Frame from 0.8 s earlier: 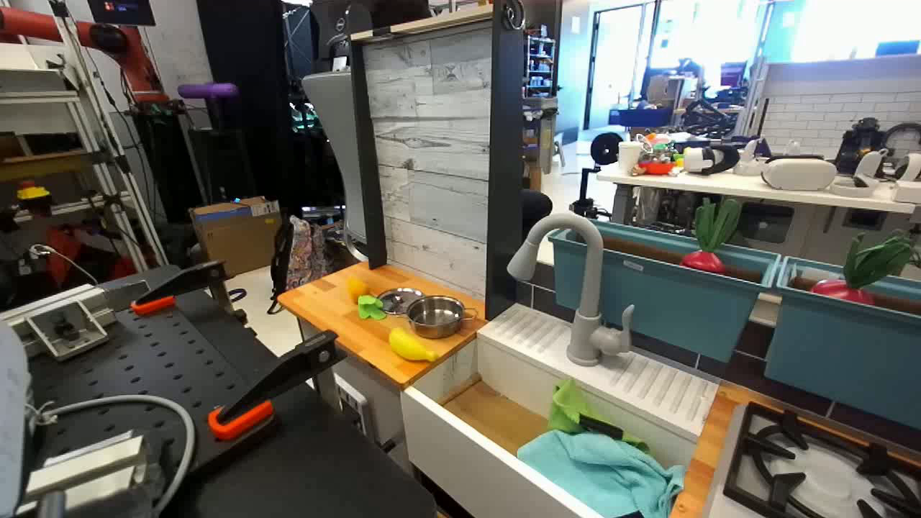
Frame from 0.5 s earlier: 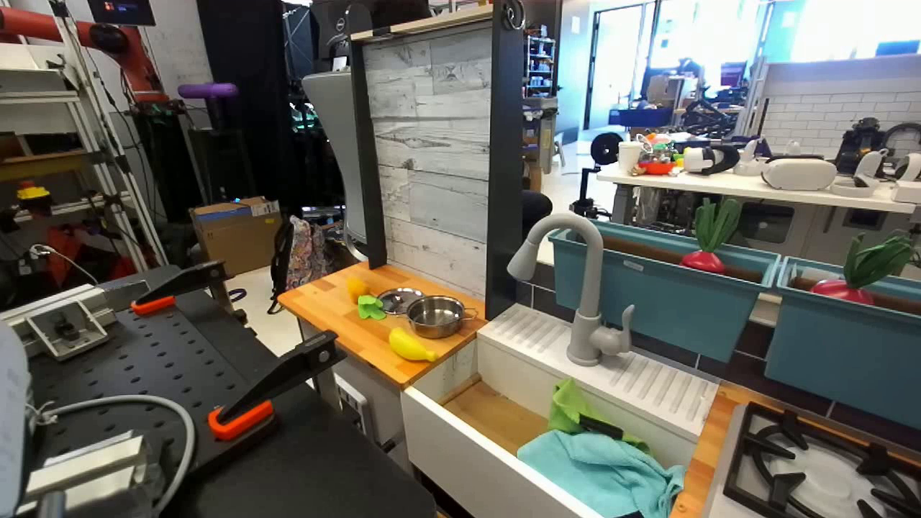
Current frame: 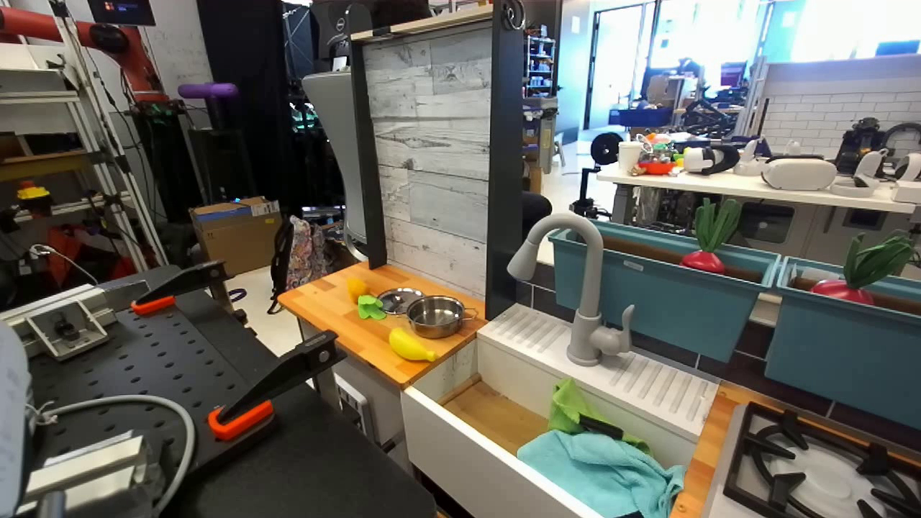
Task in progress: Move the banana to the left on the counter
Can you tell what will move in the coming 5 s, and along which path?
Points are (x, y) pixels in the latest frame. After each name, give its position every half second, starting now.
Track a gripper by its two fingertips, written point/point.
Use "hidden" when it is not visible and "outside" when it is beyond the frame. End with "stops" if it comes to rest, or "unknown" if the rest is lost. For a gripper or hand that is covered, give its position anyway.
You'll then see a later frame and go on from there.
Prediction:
gripper: outside outside (342, 33)/(282, 30) (391, 128)/(317, 120) (413, 222)/(339, 215) (419, 230)/(347, 225) (430, 269)/(360, 271) (448, 293)/(386, 304) (445, 331)/(384, 342) (432, 348)/(373, 358) (426, 353)/(370, 363)

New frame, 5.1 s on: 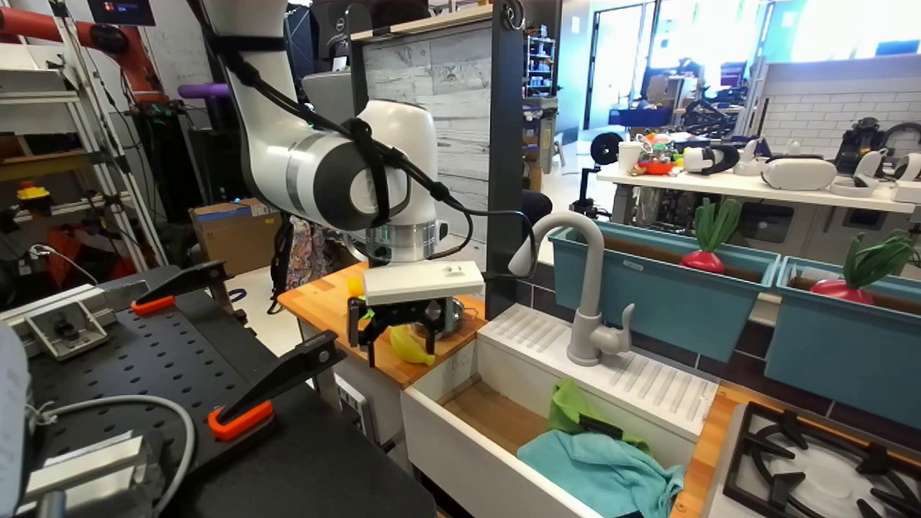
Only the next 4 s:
yellow toy banana: (410, 347) (409, 347) (391, 336) (373, 325) (360, 299) (348, 273) (347, 278) (348, 292) (350, 304)
gripper: (427, 353)/(372, 363) (417, 361)/(394, 365) (409, 363)/(392, 366) (380, 344)/(362, 347) (360, 297)/(344, 300) (353, 279)/(338, 282) (349, 293)/(334, 296) (355, 313)/(341, 316) (367, 311)/(331, 317)

